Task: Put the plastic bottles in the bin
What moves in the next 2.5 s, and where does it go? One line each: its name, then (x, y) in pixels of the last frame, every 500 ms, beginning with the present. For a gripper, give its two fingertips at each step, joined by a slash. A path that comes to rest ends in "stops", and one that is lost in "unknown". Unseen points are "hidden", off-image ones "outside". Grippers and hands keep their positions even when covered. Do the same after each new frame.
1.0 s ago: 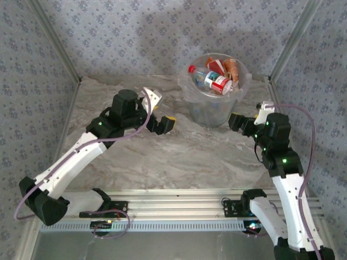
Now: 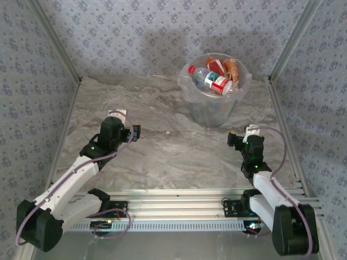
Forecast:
robot's left gripper: (115, 123)/(135, 125) (109, 128)/(130, 129) (96, 127)/(116, 126) (97, 128)/(116, 126) (100, 127)/(119, 126) (99, 123)/(117, 122)
robot's right gripper: (234, 132)/(253, 135) (235, 128)/(254, 131) (233, 125)/(252, 127) (233, 122)/(251, 124) stops

